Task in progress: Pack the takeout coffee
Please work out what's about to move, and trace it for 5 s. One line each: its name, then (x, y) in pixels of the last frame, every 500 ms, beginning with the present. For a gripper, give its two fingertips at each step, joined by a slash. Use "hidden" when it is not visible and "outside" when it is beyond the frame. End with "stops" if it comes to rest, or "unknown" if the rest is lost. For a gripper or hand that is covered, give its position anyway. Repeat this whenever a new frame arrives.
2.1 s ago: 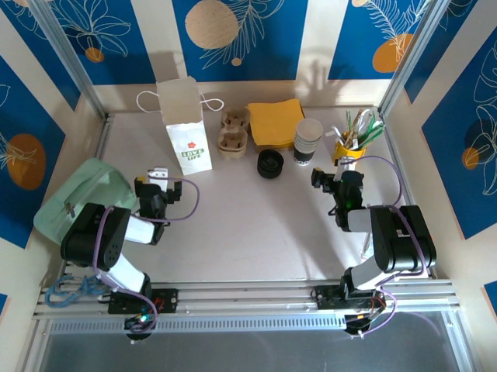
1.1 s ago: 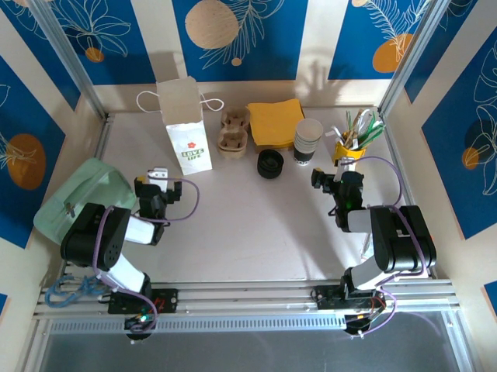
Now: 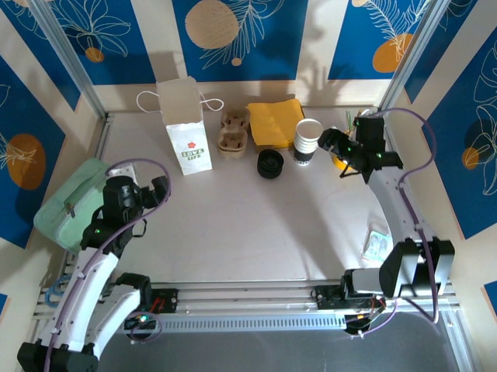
green paper cup: (308, 136) (308, 136) (308, 136) (308, 136) (305, 136) (306, 127) (308, 112) (277, 153) (255, 192) (249, 209) (248, 213)
robot's left gripper: (133, 189)/(161, 180) (144, 188)/(171, 182) (147, 189)/(173, 183) (147, 189)/(173, 183) (147, 190)/(173, 184) (146, 190)/(173, 183) (145, 190)/(172, 184) (147, 189)/(173, 183) (148, 188)/(174, 182) stops
robot's right gripper: (325, 141)/(346, 153) (312, 130)/(329, 137) (317, 132)/(329, 137) (316, 131)/(324, 134) (319, 133)/(321, 134) (320, 127)/(322, 128) (326, 110)/(327, 111) (295, 141)/(296, 141) (271, 187)/(272, 187) (262, 202)/(263, 202) (261, 206)/(264, 206)

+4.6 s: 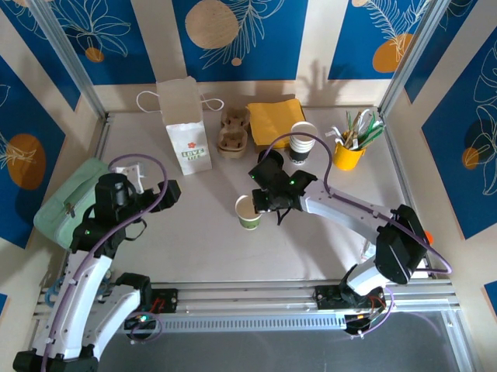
robot's left gripper: (150, 190)/(175, 184) (151, 189)/(176, 183) (154, 190)/(179, 184) (177, 185)/(197, 185) (228, 166)/(250, 168) (247, 151)/(266, 151) (256, 157)/(270, 158) (258, 161)/(266, 161) (258, 161)/(266, 162) (261, 159)/(265, 160) (262, 159)/(264, 159)
robot's right gripper: (263, 203)/(264, 202) (260, 207)/(265, 206) (255, 198)/(267, 196) (276, 164)/(289, 164) (292, 174)/(305, 176) stops

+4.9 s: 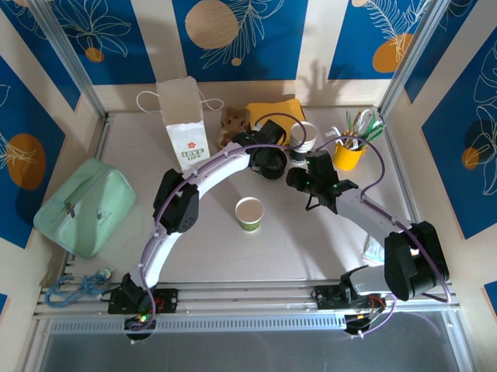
black plastic lid: (273, 161) (272, 156) (245, 158) (216, 173) (212, 185) (214, 188) stops
robot's left gripper: (262, 158)/(265, 159) (259, 154)/(261, 154) (234, 150)/(237, 150) (193, 174)/(196, 173) (196, 185)/(200, 184) (198, 188)/(201, 188) stops
robot's right gripper: (293, 176)/(305, 179) (293, 175)/(305, 179) (278, 173)/(291, 170) (257, 184)/(268, 169) (241, 199)/(242, 182) (236, 193)/(235, 179) (235, 195)/(232, 184) (231, 199)/(228, 190) (229, 198)/(227, 190) stops

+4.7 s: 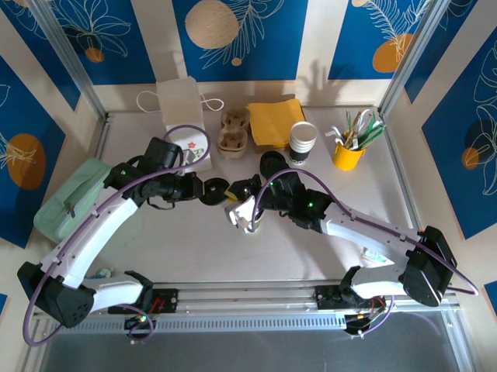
black plastic lid: (214, 191) (216, 190) (218, 189) (224, 185) (242, 181) (252, 194) (253, 204) (253, 206) stops
robot's left gripper: (199, 191)/(201, 191) (190, 188)/(204, 186) (178, 184)/(195, 181) (177, 184)/(194, 180) (175, 185)/(194, 181) (174, 185)/(194, 181) (173, 186)/(193, 182) (173, 187)/(193, 183) stops
robot's right gripper: (229, 196)/(227, 192) (229, 196)/(229, 196) (230, 192)/(230, 192) (236, 186)/(236, 186) (257, 174)/(257, 174) (265, 196)/(265, 196) (264, 201)/(264, 201) (265, 202)/(265, 202) (263, 203)/(266, 205) (265, 206)/(267, 208) (265, 206)/(268, 209)

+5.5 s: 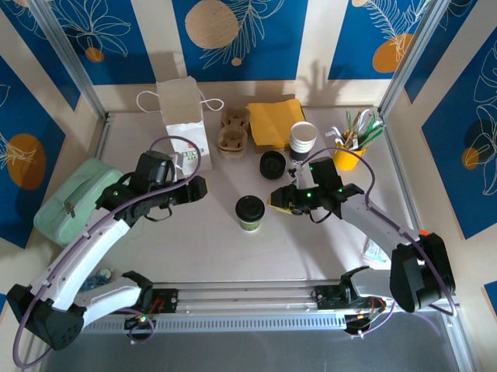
robot's left gripper: (183, 191)/(203, 187) (209, 192)/(227, 190) (222, 202)/(238, 201) (226, 204)/(241, 203) (227, 206)/(241, 205) (227, 207)/(241, 206) (230, 207)/(242, 206) (231, 206)/(242, 206) (233, 205)/(243, 205) (234, 205)/(244, 205) (230, 203)/(243, 202)
robot's right gripper: (269, 203)/(276, 206) (273, 193)/(290, 198) (266, 202)/(284, 208) (260, 206)/(277, 211) (259, 207)/(275, 212) (259, 208)/(275, 213) (258, 208)/(273, 213) (259, 208)/(274, 214) (259, 207)/(272, 214) (257, 204)/(272, 210) (257, 198)/(273, 203)

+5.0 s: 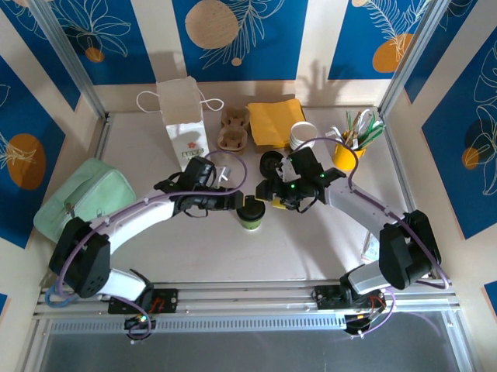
green paper cup: (251, 213) (251, 213) (251, 213) (251, 213) (251, 213) (251, 213) (251, 213) (251, 212) (270, 201) (299, 185) (324, 177)
black plastic lid: (251, 208) (251, 208) (251, 208) (251, 208) (251, 208) (251, 208) (251, 208) (251, 207) (270, 195) (300, 179) (326, 171)
robot's left gripper: (230, 203)/(243, 202) (202, 195)/(221, 192) (180, 197)/(200, 191) (179, 199)/(199, 193) stops
robot's right gripper: (257, 198)/(273, 203) (250, 200)/(270, 200) (241, 210)/(264, 202) (243, 210)/(266, 200) (241, 210)/(264, 200) (242, 211)/(263, 201) (243, 210)/(262, 201) (244, 210)/(263, 201) (255, 201)/(274, 194) (294, 180)/(314, 178) (319, 168)/(340, 169)

